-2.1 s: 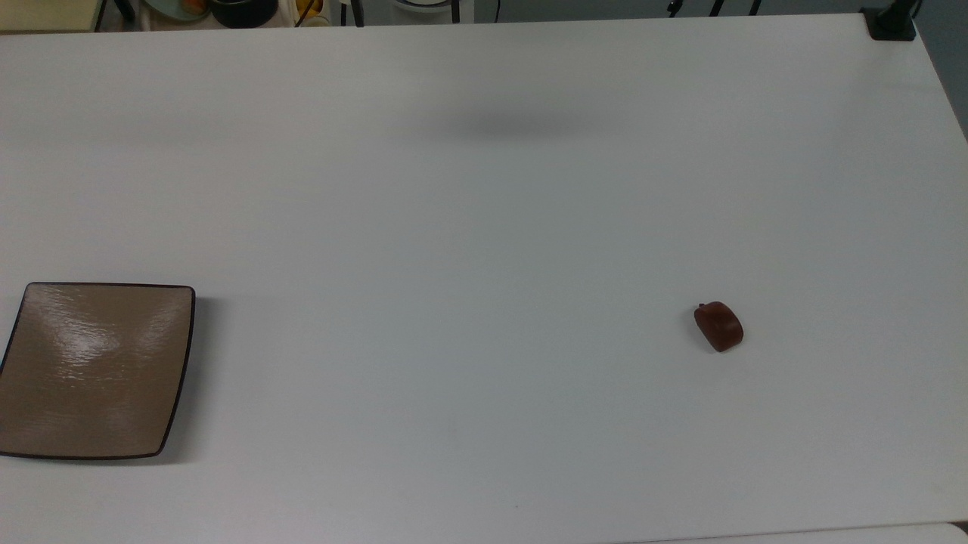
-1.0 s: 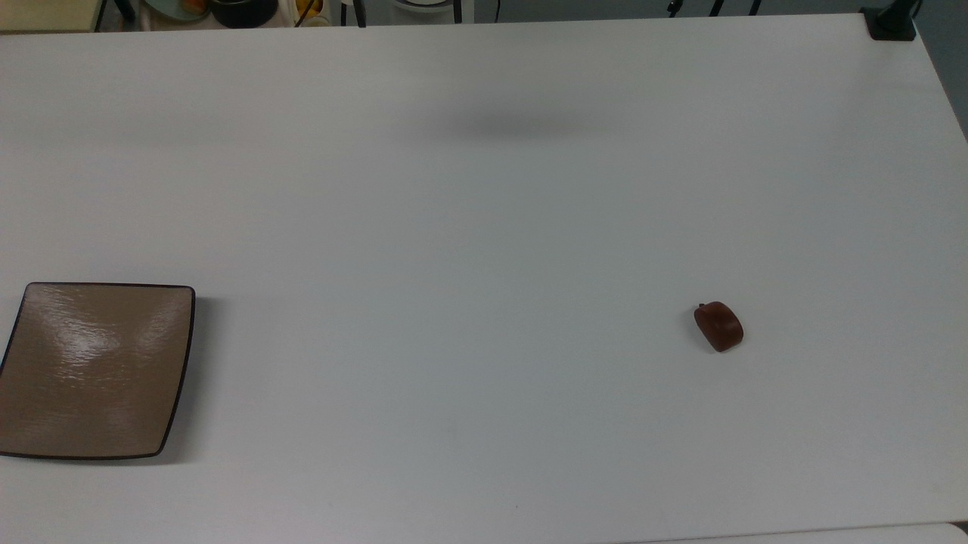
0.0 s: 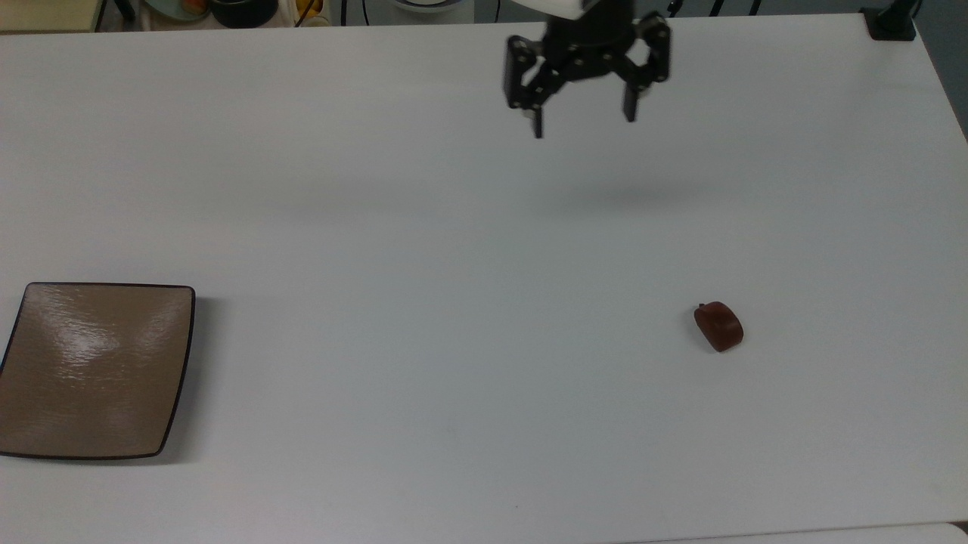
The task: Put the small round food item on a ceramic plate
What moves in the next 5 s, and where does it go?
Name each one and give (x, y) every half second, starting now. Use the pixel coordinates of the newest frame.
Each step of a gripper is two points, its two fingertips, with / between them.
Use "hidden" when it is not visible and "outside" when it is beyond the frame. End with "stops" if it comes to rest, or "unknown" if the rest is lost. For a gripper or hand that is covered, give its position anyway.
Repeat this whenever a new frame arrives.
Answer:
small reddish-brown food item: (718, 326) (718, 326) (718, 326) (718, 326) (718, 326) (718, 326) (720, 326) (735, 326) (724, 277) (639, 156) (527, 81)
gripper: (542, 131)/(626, 117) (620, 191)/(702, 173) (669, 248)/(746, 229) (690, 289)/(760, 271) (701, 313)/(768, 295) (698, 330)/(762, 312) (704, 339)/(746, 327) (725, 338)/(742, 334) (726, 301)/(746, 296) (624, 166)/(650, 165) (512, 90)/(539, 91)

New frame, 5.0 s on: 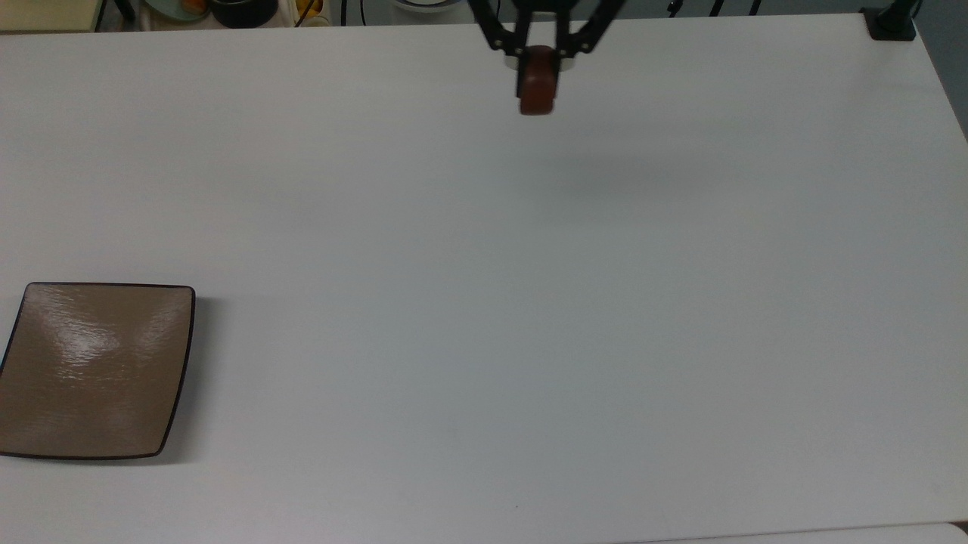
small reddish-brown food item: (537, 80) (378, 90) (219, 153) (96, 241) (70, 341) (88, 373) (98, 382) stops
gripper: (519, 92)/(546, 93) (370, 101)/(397, 102) (211, 154)/(239, 155) (86, 250)/(116, 252) (54, 350)/(82, 354) (74, 383)/(101, 386) (60, 377)/(131, 386) (50, 356)/(138, 364) (149, 156)/(243, 156) outside outside

